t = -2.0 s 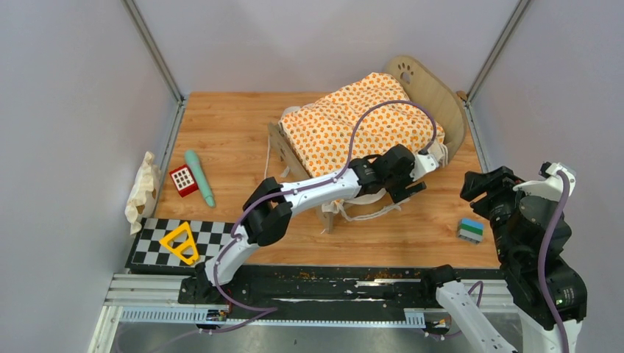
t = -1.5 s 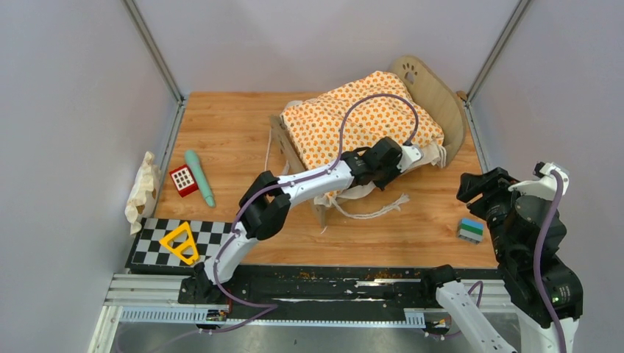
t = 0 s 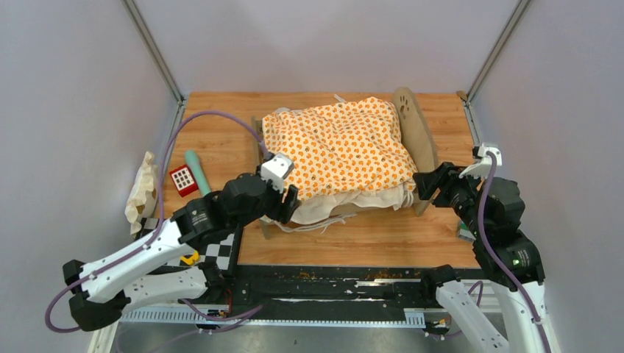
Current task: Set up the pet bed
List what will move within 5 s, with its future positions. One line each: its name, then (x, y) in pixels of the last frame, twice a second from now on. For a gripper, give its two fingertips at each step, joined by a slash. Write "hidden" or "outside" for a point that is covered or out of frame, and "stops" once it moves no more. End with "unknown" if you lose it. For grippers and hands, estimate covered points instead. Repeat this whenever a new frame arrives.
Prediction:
robot's left gripper: (283, 189)/(300, 202) (264, 194)/(285, 202) (269, 201)/(289, 209) (279, 207)/(279, 207) (285, 180)/(285, 180) (287, 173)/(287, 173) (286, 174)/(286, 174) (286, 174)/(286, 174) (266, 181)/(282, 188) (275, 183)/(283, 184) (286, 195)/(293, 196)
robot's right gripper: (415, 174)/(432, 175) (408, 180)/(424, 181) (407, 182)/(423, 182) (405, 186)/(421, 187) (389, 186)/(402, 183) (321, 209)/(331, 194) (299, 185)/(308, 163) (290, 174)/(292, 167) (293, 159)/(294, 157) (286, 161)/(287, 159) (285, 162)/(286, 160)

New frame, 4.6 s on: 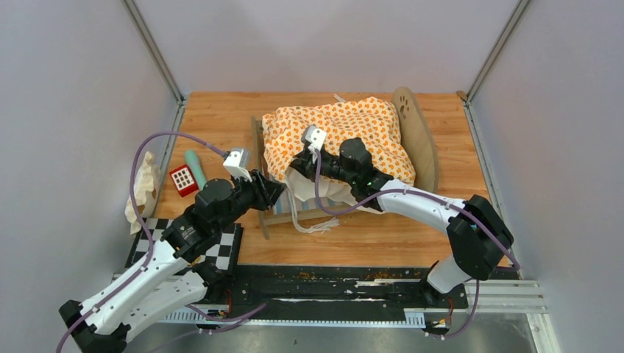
robot's left gripper: (279, 183)/(285, 184) (287, 194)/(294, 194) (291, 190)/(297, 190) (290, 194)/(300, 194) (296, 199)/(305, 199) (301, 207)/(308, 208) (305, 202)/(307, 203) (320, 218)/(322, 220) (303, 218)/(309, 222) (301, 206)/(312, 208) (307, 203)/(319, 205)
robot's right gripper: (286, 161)/(287, 160) (286, 162)/(287, 160) (286, 162)/(287, 160) (286, 162)/(287, 160) (286, 163)/(287, 161) (287, 163)/(288, 161) (293, 154)/(294, 152) (300, 143)/(301, 142) stops

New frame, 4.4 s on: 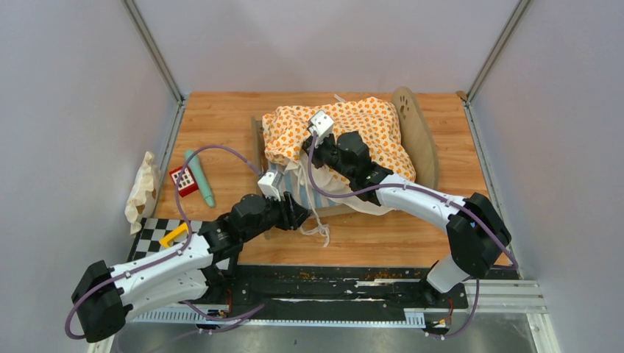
robot's left gripper: (301, 209)/(312, 211) (305, 202)/(317, 204) (321, 201)/(330, 203) (325, 216)/(325, 216) (288, 202)/(288, 202) (275, 163)/(275, 163) (264, 156)/(264, 156) (268, 176)/(268, 176) (259, 187)/(275, 193) (247, 185)/(268, 189) (238, 191)/(261, 193)
robot's right gripper: (302, 143)/(303, 142) (302, 143)/(303, 142) (302, 145)/(304, 144) (304, 145)/(306, 144) (306, 144)/(307, 142) (306, 142)/(307, 141) (306, 143)/(307, 141) (306, 143)/(307, 142) (298, 153)/(299, 152) (281, 170)/(281, 169) (275, 196)/(279, 188)

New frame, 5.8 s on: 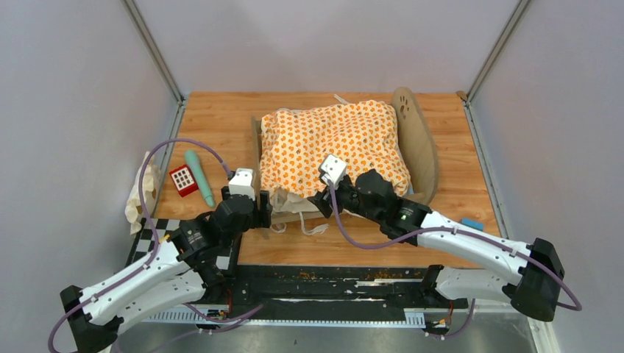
wooden pet bed frame: (347, 162) (347, 162) (351, 163) (358, 165) (362, 168) (362, 168) (362, 170) (363, 172) (363, 172) (363, 172) (364, 166)
orange patterned cushion with white ties: (333, 155) (333, 155) (337, 156) (343, 159) (347, 160) (347, 160) (348, 163) (349, 165) (349, 166) (349, 166) (351, 160)
robot's left gripper: (248, 203)/(271, 206) (252, 208)/(270, 209) (258, 205)/(259, 205) (265, 196)/(266, 196) (265, 195)/(266, 195) (265, 194)/(266, 194) (267, 197)/(268, 198) (264, 201)/(279, 204) (261, 198)/(276, 201) (256, 202)/(269, 204) (247, 208)/(268, 209)
robot's right gripper: (308, 197)/(319, 181) (316, 210)/(326, 197) (315, 226)/(324, 214) (295, 256)/(300, 242) (268, 248)/(275, 230) (264, 232)/(271, 220) (274, 234)/(274, 233) (280, 252)/(280, 251) (277, 269)/(278, 269) (277, 280)/(278, 277) (295, 257)/(305, 241)

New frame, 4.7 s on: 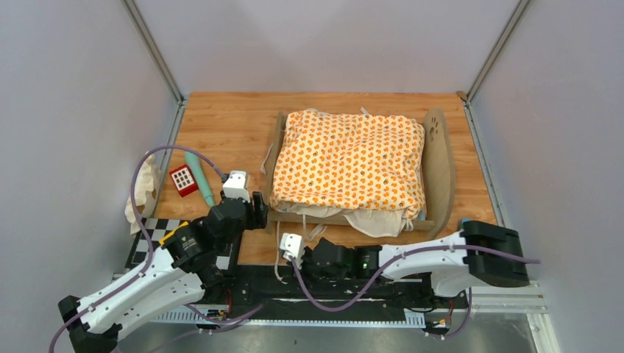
wooden pet bed frame: (363, 172) (364, 161) (366, 150) (368, 142) stops
orange patterned cushion with white ties: (349, 166) (352, 154) (355, 142) (357, 134) stops
robot's left gripper: (251, 204)/(268, 206) (250, 211)/(271, 212) (255, 208)/(273, 208) (257, 206)/(276, 206) (257, 218)/(275, 217) (256, 218)/(275, 218) (262, 226)/(281, 227) (277, 223)/(294, 224) (291, 227)/(291, 227) (274, 227)/(274, 227) (271, 228)/(271, 228)
robot's right gripper: (282, 278)/(286, 264) (314, 247)/(325, 237) (344, 207)/(355, 203) (321, 208)/(337, 200) (304, 210)/(317, 204) (288, 239)/(288, 239) (288, 254)/(288, 253) (296, 254)/(297, 253) (303, 252)/(304, 251) (293, 255)/(296, 252) (295, 249)/(308, 237)

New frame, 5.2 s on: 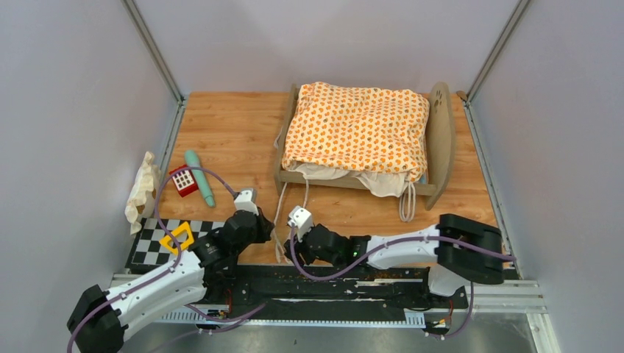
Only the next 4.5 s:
robot's left gripper: (273, 224)/(273, 224) (271, 225)/(271, 225) (269, 222)/(269, 222) (270, 219)/(270, 219) (281, 217)/(281, 217) (281, 214)/(284, 214) (265, 203)/(271, 202) (244, 211)/(259, 206) (231, 218)/(247, 212) (231, 219)/(246, 213)
robot's right gripper: (285, 253)/(297, 239) (267, 246)/(279, 232) (267, 246)/(277, 235) (273, 235)/(274, 234) (299, 239)/(300, 238) (309, 235)/(316, 226) (311, 245)/(312, 226) (288, 237)/(276, 225) (297, 242)/(285, 234) (298, 236)/(286, 229)

